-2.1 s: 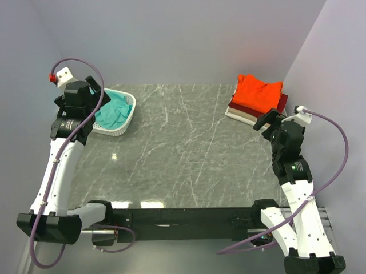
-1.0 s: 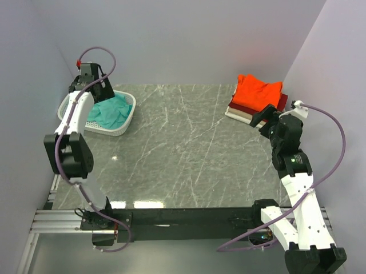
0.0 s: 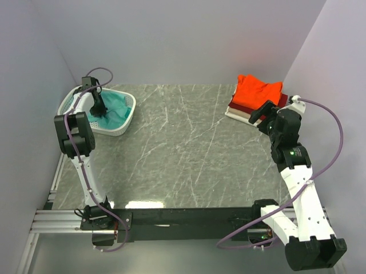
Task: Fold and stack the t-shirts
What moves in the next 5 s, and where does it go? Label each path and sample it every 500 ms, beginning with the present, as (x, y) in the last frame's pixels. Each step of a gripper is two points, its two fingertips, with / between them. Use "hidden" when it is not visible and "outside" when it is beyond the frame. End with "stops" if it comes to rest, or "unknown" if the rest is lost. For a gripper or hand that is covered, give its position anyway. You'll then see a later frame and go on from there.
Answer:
teal t-shirt: (105, 111) (103, 105) (101, 89) (134, 80) (173, 117) (177, 135) (177, 135) (177, 135) (176, 132) (175, 126) (173, 120)
robot's left gripper: (102, 117)/(104, 116) (93, 92)/(93, 92) (81, 49)/(81, 49) (126, 19)/(126, 19) (147, 96)/(158, 90) (149, 131)/(164, 127) (141, 139)/(157, 136) (141, 141)/(156, 139) (141, 138)/(153, 136) (147, 136)/(147, 136) (144, 104)/(144, 104)
robot's right gripper: (253, 112)/(268, 121) (252, 111)/(267, 120) (251, 110)/(266, 118) (253, 110)/(267, 118) (249, 119)/(263, 127) (230, 137)/(242, 141) (222, 151)/(232, 155) (221, 151)/(229, 154) (221, 148)/(227, 150) (222, 148)/(222, 148) (240, 110)/(240, 110)

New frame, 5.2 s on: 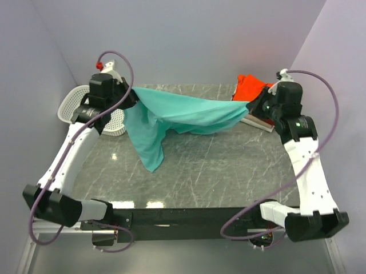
teal t-shirt: (173, 118) (186, 114) (200, 118) (195, 138) (193, 139) (192, 140) (191, 139) (190, 136) (189, 133) (188, 134) (193, 140)
robot's left gripper: (139, 96)/(139, 96) (139, 77)/(139, 77) (151, 99)/(152, 98) (144, 141)/(155, 136) (159, 170)/(169, 168) (165, 178)/(175, 176) (166, 179)/(175, 178) (169, 179)/(169, 179) (156, 128)/(156, 128) (128, 135)/(128, 135) (131, 140)/(131, 140)
robot's right gripper: (248, 105)/(248, 105) (273, 92)/(273, 92) (275, 91)/(275, 91) (259, 127)/(259, 127) (253, 133)/(253, 133) (251, 138)/(251, 138) (251, 137)/(251, 137) (251, 138)/(251, 138) (253, 130)/(253, 130) (249, 142)/(253, 144) (235, 150)/(242, 154)

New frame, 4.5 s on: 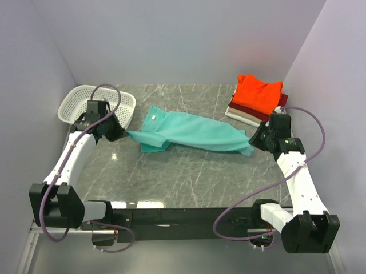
teal t-shirt: (188, 133) (193, 140) (193, 140) (193, 140) (195, 135) (197, 129) (198, 119) (193, 114) (195, 109) (196, 103) (193, 125)
robot's left gripper: (127, 134)/(127, 134) (131, 140)/(131, 140) (131, 140)/(131, 140) (131, 141)/(131, 141) (131, 141)/(131, 141) (131, 132)/(131, 132) (137, 82)/(137, 82) (128, 62)/(128, 62) (121, 82)/(121, 82) (65, 51)/(65, 51) (101, 42)/(101, 42)
robot's right gripper: (250, 141)/(252, 142) (236, 149)/(244, 153) (230, 165)/(238, 168) (231, 167)/(237, 170) (234, 167)/(234, 167) (237, 142)/(237, 142) (251, 87)/(251, 87) (258, 82)/(258, 82) (262, 96)/(262, 96) (315, 66)/(315, 66) (286, 66)/(286, 66)

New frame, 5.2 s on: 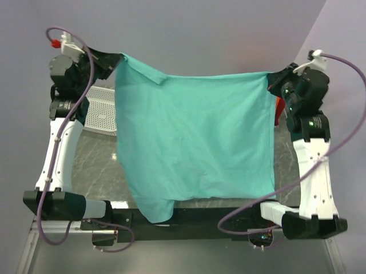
teal t-shirt: (192, 138) (189, 92) (202, 106) (195, 148) (192, 167) (192, 167) (192, 167) (192, 165) (190, 154) stops
robot's left gripper: (122, 54)/(122, 54) (116, 54)/(116, 54) (69, 61)/(69, 61) (139, 63)/(140, 63) (168, 90)/(178, 82) (158, 126)/(170, 118) (161, 140)/(174, 133) (160, 140)/(173, 133) (160, 125)/(172, 118) (163, 117)/(174, 110) (159, 123)/(171, 117)
robot's right gripper: (270, 74)/(270, 74) (280, 74)/(280, 74) (322, 80)/(322, 80) (274, 95)/(274, 95) (253, 109)/(267, 117) (240, 129)/(251, 137) (235, 140)/(245, 149) (235, 139)/(245, 148) (235, 129)/(245, 137) (234, 124)/(243, 132) (221, 127)/(233, 133)

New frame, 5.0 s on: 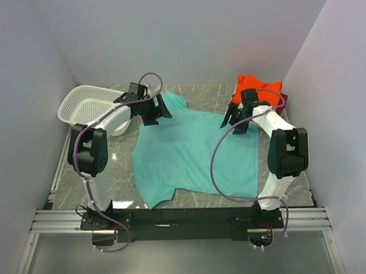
teal t-shirt: (190, 151) (190, 151) (190, 146) (190, 138) stops
robot's left gripper: (159, 123)/(171, 117) (153, 139)/(166, 132) (155, 129)/(167, 122) (160, 116)/(173, 109) (162, 116)/(175, 110) (141, 149)/(152, 145) (128, 175)/(136, 169) (123, 178)/(129, 173) (125, 175)/(129, 172) (127, 174)/(128, 173) (126, 167)/(126, 167)
robot's right gripper: (221, 127)/(233, 133) (219, 141)/(230, 146) (218, 135)/(229, 140) (220, 124)/(230, 129) (221, 121)/(231, 127) (222, 131)/(233, 136) (221, 134)/(232, 140) (221, 134)/(231, 139) (221, 134)/(231, 139) (221, 134)/(231, 139) (218, 146)/(229, 151)

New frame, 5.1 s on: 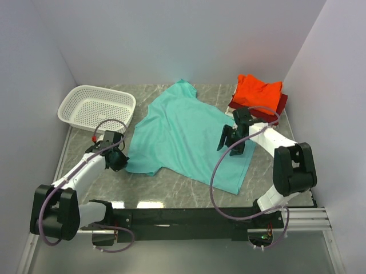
robot's left gripper: (125, 165)/(125, 165) (125, 167)/(125, 167) (127, 166)/(127, 166) (128, 165)/(128, 165) (128, 165)/(128, 165) (125, 161)/(125, 161) (121, 159)/(121, 159) stops
robot's right gripper: (218, 150)/(230, 154) (224, 171)/(235, 177) (228, 182)/(239, 189) (229, 185)/(236, 190) (234, 188)/(234, 188) (238, 191)/(238, 191) (237, 191)/(242, 194) (227, 190)/(236, 195) (229, 198)/(236, 202) (231, 200)/(231, 200) (231, 199)/(231, 199)

